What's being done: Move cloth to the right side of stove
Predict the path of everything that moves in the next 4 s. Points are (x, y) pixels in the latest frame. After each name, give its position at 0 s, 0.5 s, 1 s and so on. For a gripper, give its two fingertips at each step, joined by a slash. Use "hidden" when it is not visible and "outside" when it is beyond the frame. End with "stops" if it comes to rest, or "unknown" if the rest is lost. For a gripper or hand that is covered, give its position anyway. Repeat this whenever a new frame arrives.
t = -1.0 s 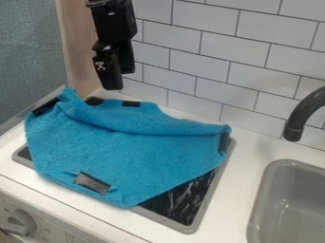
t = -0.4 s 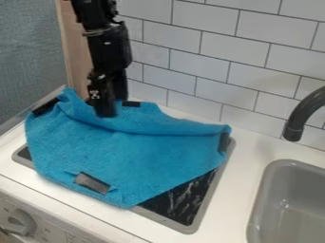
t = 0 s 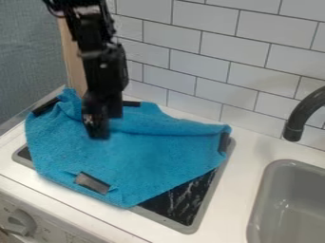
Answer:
blue cloth: (123, 149) (124, 149) (130, 142) (137, 147) (143, 153) (150, 159) (155, 166) (157, 172) (157, 175)
black robot gripper: (100, 138)/(115, 118) (108, 152)/(122, 132) (120, 150)/(131, 129) (138, 162)/(151, 140) (157, 174)/(172, 151) (175, 187)/(193, 162) (173, 200)/(196, 175) (167, 212)/(194, 189) (167, 201)/(194, 179)

